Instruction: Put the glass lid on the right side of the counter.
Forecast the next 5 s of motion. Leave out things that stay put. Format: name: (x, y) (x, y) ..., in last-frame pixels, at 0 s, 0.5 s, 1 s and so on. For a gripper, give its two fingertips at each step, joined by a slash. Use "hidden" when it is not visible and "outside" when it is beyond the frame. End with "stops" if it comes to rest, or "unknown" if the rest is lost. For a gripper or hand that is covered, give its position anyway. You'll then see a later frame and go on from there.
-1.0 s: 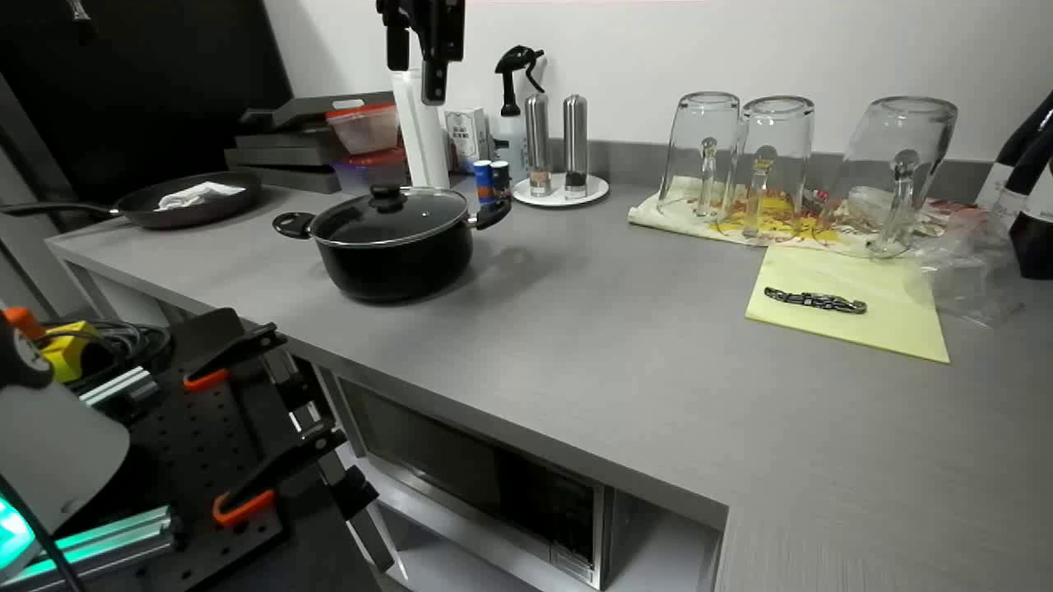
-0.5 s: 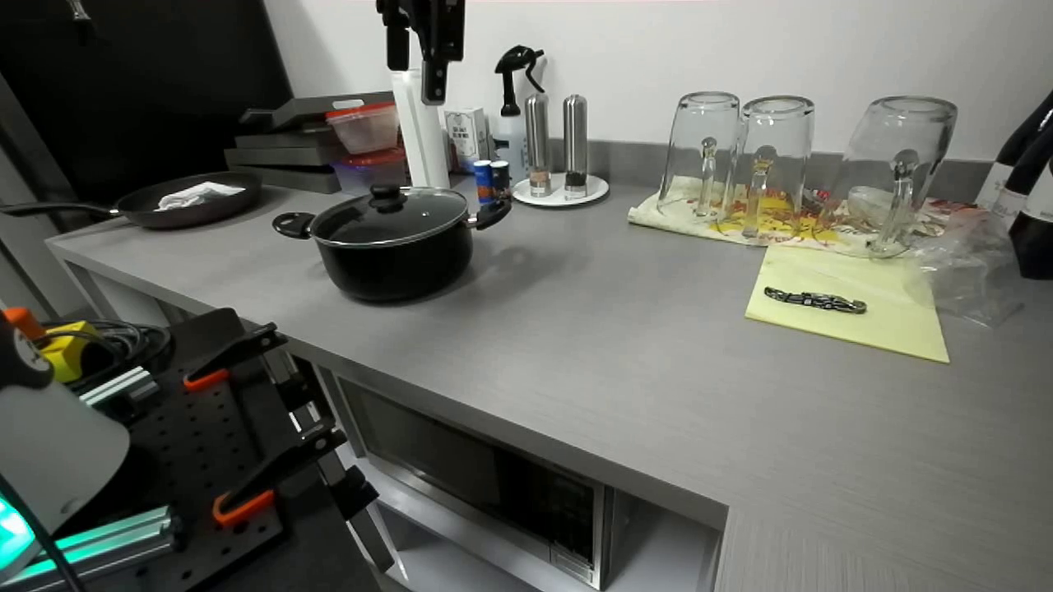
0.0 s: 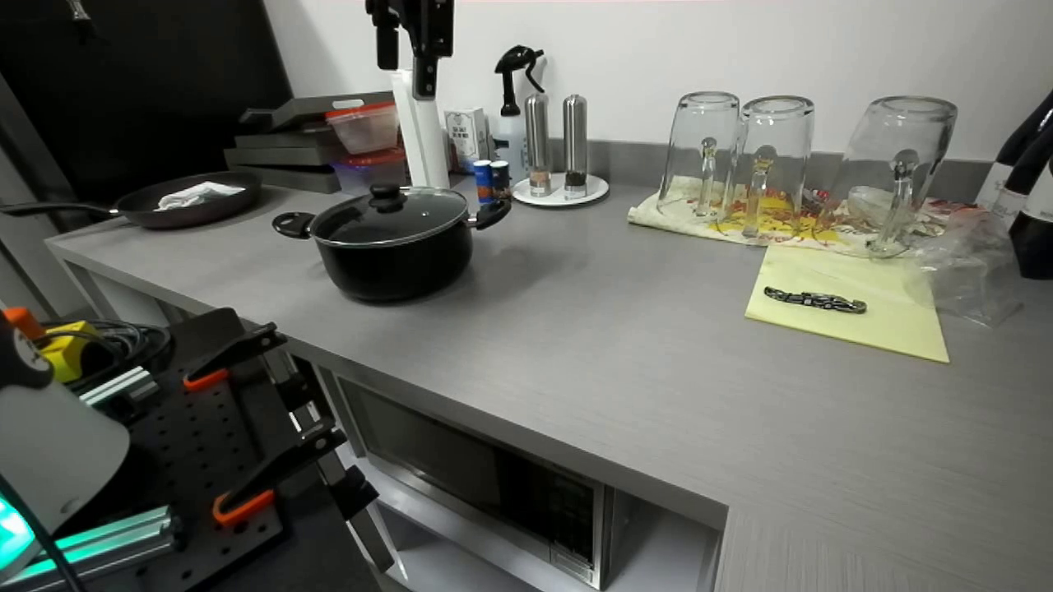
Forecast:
glass lid with black knob: (390, 215) (390, 215) (390, 215) (390, 215) (390, 215) (390, 215) (397, 215) (398, 214) (408, 173) (438, 151) (495, 171)
gripper: (425, 103)/(391, 76) (419, 129)/(382, 106) (407, 151)/(370, 136) (393, 162)/(356, 154) (396, 176)/(361, 175) (409, 189)/(376, 188) (410, 196)/(391, 194) (411, 194)/(394, 193) (416, 147)/(399, 147) (444, 125)/(428, 125) (505, 140)/(492, 138)

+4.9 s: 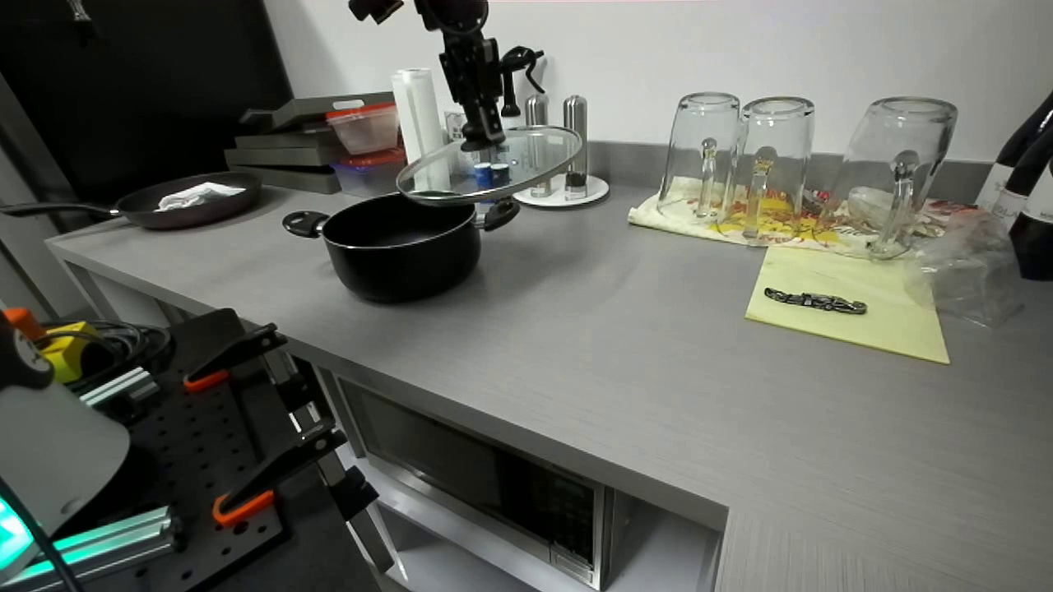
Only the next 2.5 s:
glass lid with black knob: (490, 164) (524, 213) (525, 275) (517, 311) (513, 325) (510, 335)
gripper: (497, 137)/(483, 135) (538, 176)/(528, 170) (533, 255)/(530, 243) (520, 302)/(520, 287) (514, 320)/(516, 304) (514, 320)/(516, 302)

